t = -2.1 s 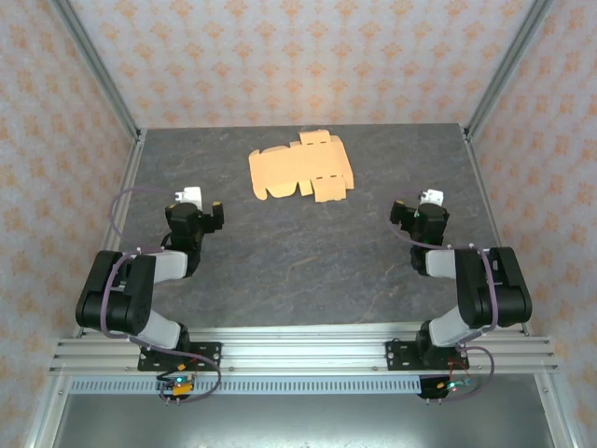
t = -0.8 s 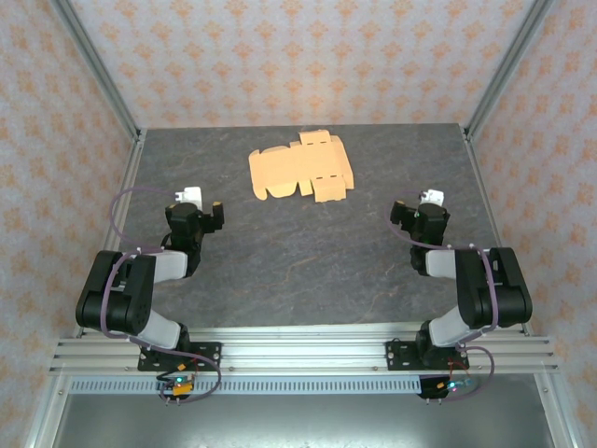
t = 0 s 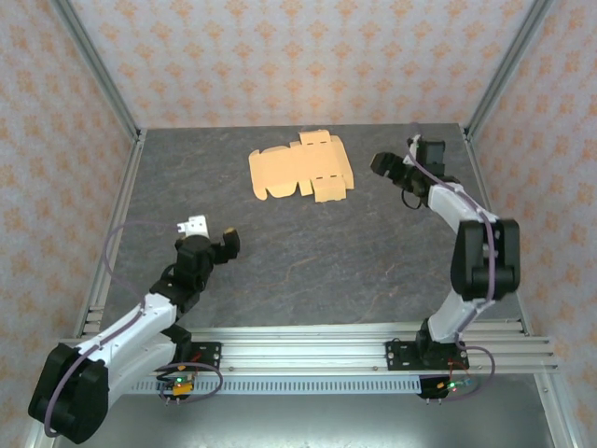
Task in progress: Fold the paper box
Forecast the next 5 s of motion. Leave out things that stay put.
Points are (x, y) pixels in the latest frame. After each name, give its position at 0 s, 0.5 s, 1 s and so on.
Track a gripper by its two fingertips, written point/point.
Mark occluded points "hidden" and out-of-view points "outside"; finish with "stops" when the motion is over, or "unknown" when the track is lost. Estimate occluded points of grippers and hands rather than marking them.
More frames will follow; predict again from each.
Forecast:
tan cardboard box blank: (302, 166) (302, 166) (301, 166) (296, 167) (316, 164) (341, 156) (312, 165) (311, 214) stops
robot's left gripper: (196, 234)/(229, 229) (207, 235)/(240, 233) (219, 227)/(253, 229) (221, 225)/(255, 227) (221, 226)/(255, 228) (212, 226)/(247, 225) (206, 229)/(240, 227) (202, 231)/(237, 228) (218, 217)/(251, 214) (250, 215)/(278, 209) (246, 223)/(273, 214)
robot's right gripper: (375, 163)/(394, 173) (346, 177)/(358, 186) (337, 183)/(344, 190) (333, 189)/(333, 189) (348, 184)/(348, 184) (347, 181)/(348, 181) (349, 186)/(349, 186) (359, 235)/(357, 218) (339, 202)/(365, 189) (347, 206)/(368, 217) (341, 226)/(358, 235)

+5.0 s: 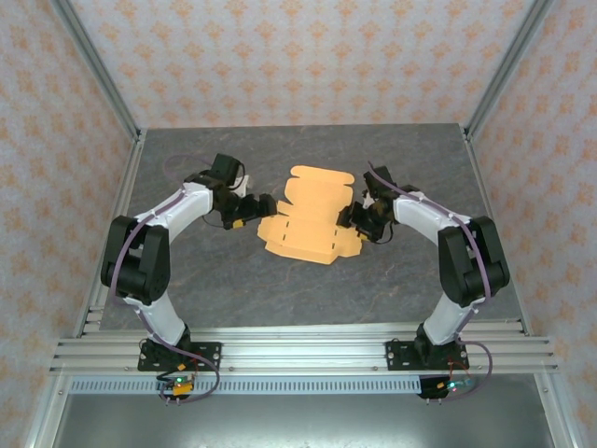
tan cardboard box blank: (312, 214) (312, 214) (312, 214) (311, 218) (319, 222) (321, 233) (323, 243) (325, 243) (327, 229) (340, 253) (338, 254)
robot's left gripper: (246, 223)/(273, 214) (256, 224)/(274, 219) (261, 236)/(272, 234) (241, 217)/(269, 212) (236, 210)/(266, 205) (236, 214)/(265, 209) (236, 232)/(264, 227) (236, 225)/(264, 220) (245, 211)/(272, 208) (274, 212)/(298, 218) (285, 222)/(300, 227)
robot's right gripper: (341, 226)/(358, 235) (349, 223)/(367, 230) (351, 238)/(357, 240) (355, 227)/(355, 227) (359, 192)/(359, 192) (332, 198)/(335, 181) (372, 229)/(387, 229) (362, 239)/(366, 239) (358, 199)/(360, 198) (347, 209)/(348, 206) (342, 210)/(343, 207)

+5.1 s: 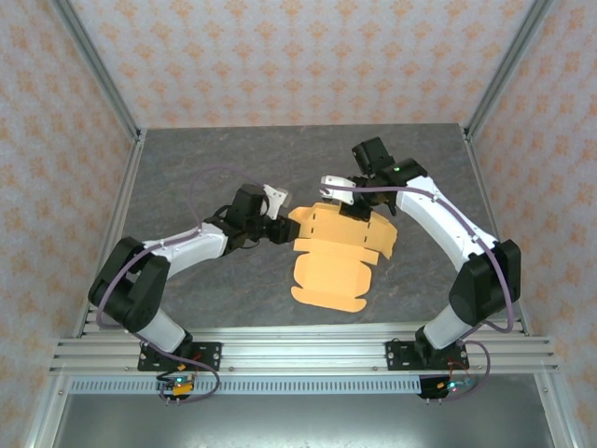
tan cardboard box blank: (338, 254) (339, 245) (339, 235) (339, 230) (338, 225) (337, 226) (340, 227) (344, 232) (343, 235) (340, 234) (335, 225)
robot's left gripper: (289, 223)/(300, 228) (295, 217)/(295, 217) (292, 222)/(292, 222) (288, 220)/(288, 220) (289, 219)/(289, 219) (289, 219)/(289, 219) (293, 219)/(293, 219) (296, 220)/(296, 220) (296, 221)/(296, 221) (294, 221)/(294, 221) (280, 223)/(293, 226)
robot's right gripper: (342, 210)/(342, 207) (333, 192)/(342, 172) (316, 215)/(339, 205) (296, 242)/(319, 233) (299, 235)/(316, 227) (312, 230)/(330, 223) (322, 231)/(341, 228) (327, 225)/(349, 224) (328, 184)/(344, 205) (330, 188)/(334, 199) (324, 190)/(324, 192)

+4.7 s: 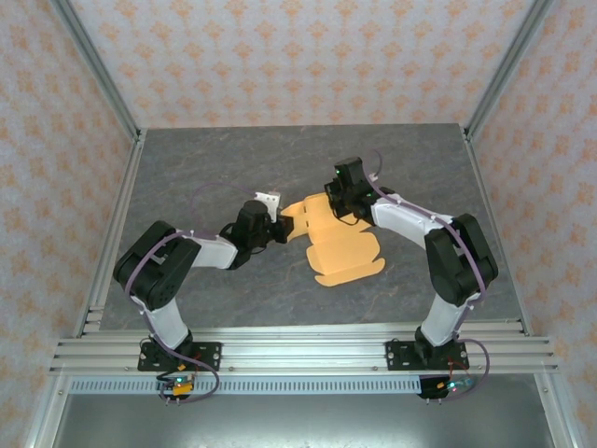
tan cardboard box blank: (339, 233) (333, 220) (336, 217) (338, 217) (338, 220) (335, 228) (332, 234) (330, 236) (329, 238) (331, 242) (327, 247)
robot's left gripper: (292, 220)/(293, 220) (274, 219)/(291, 222) (262, 221)/(280, 226) (285, 219)/(300, 226) (291, 217)/(306, 224) (297, 220)/(306, 223) (298, 215)/(304, 216) (302, 214)/(303, 214) (303, 214)/(305, 214) (305, 214)/(308, 215) (307, 217)/(309, 218)
robot's right gripper: (329, 189)/(330, 194) (319, 185)/(319, 187) (325, 189)/(325, 191) (322, 189)/(322, 190) (318, 197)/(318, 197) (323, 201)/(323, 201) (324, 205)/(324, 206) (327, 218)/(328, 228) (351, 167)/(372, 180) (325, 202)/(343, 204) (322, 214)/(333, 217)

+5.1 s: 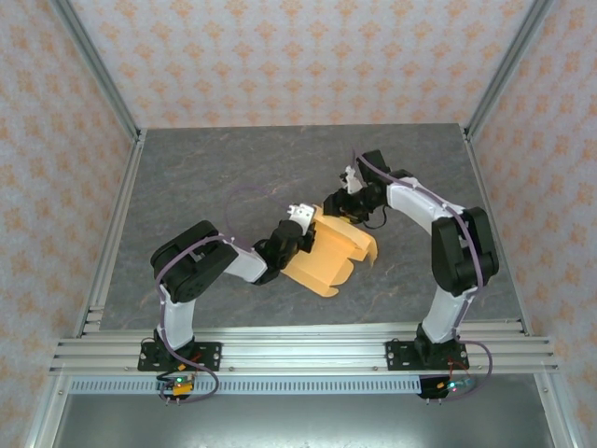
robot's right gripper: (323, 215)/(334, 219) (324, 216)/(334, 222) (321, 215)/(331, 221) (323, 214)/(337, 220) (317, 208)/(334, 211) (317, 206)/(333, 209) (316, 207)/(332, 209) (315, 207)/(332, 210) (310, 207)/(327, 209) (311, 208)/(328, 208) (324, 206)/(344, 203)

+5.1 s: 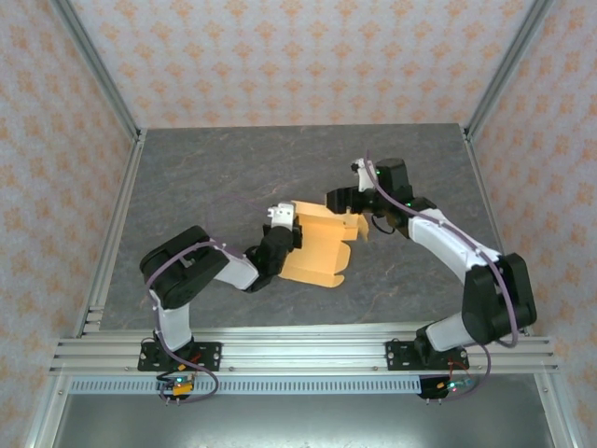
tan cardboard box blank: (318, 241) (296, 233) (293, 237) (293, 238) (295, 239) (298, 239) (298, 239) (296, 238) (301, 234) (314, 235) (322, 228)
robot's left gripper: (291, 214)/(292, 214) (263, 209)/(264, 209) (272, 210)/(272, 210) (276, 211)/(277, 211) (280, 212)/(281, 212) (279, 211)/(280, 212) (281, 209)/(282, 210) (281, 211)/(282, 211) (278, 211)/(279, 211) (284, 215)/(285, 215) (289, 212)/(290, 212)
robot's right gripper: (327, 198)/(348, 194) (351, 205)/(371, 197) (336, 216)/(349, 204) (322, 228)/(330, 217) (322, 232)/(332, 214) (351, 208)/(367, 195) (336, 228)/(343, 216) (324, 227)/(331, 216) (319, 216)/(329, 209) (331, 205)/(339, 203) (338, 195)/(346, 194)

